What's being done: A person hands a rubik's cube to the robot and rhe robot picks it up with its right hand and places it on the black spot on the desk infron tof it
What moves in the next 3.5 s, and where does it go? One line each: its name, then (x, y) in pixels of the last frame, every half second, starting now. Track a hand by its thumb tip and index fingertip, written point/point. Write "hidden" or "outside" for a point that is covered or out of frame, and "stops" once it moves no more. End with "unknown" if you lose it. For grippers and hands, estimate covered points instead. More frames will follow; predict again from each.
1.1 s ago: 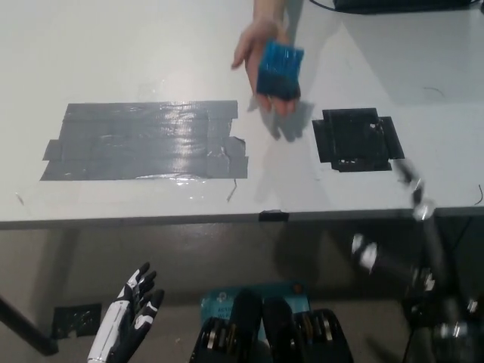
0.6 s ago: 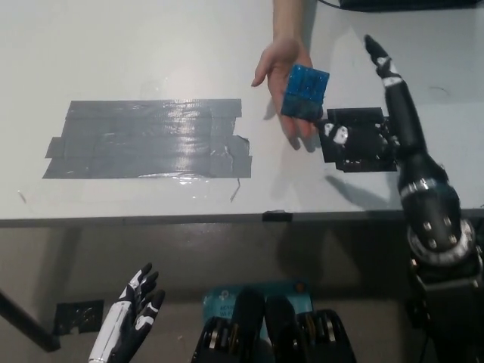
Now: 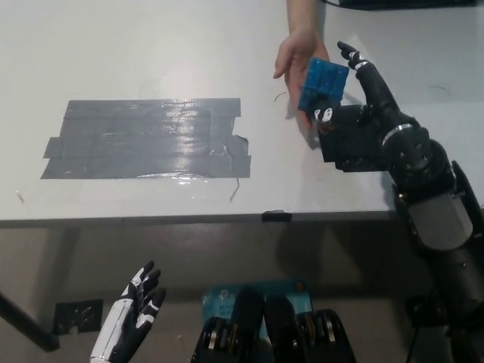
blue cube: (323, 87) (330, 74) (321, 79) (337, 49) (391, 26) (380, 127) (382, 130) (383, 131)
left robot hand: (163, 288)/(152, 261) (169, 289)/(157, 261) (171, 281)/(159, 251) (173, 278)/(159, 249) stops
right robot hand: (309, 113)/(338, 42) (310, 98)/(339, 25) (313, 104)/(325, 53) (315, 70)/(344, 12) (371, 47)/(414, 0) (361, 141)/(389, 88) (355, 98)/(394, 23) (374, 38)/(436, 2)
human hand: (275, 77)/(309, 129) (287, 66)/(317, 120) (281, 64)/(306, 124) outside outside outside outside outside

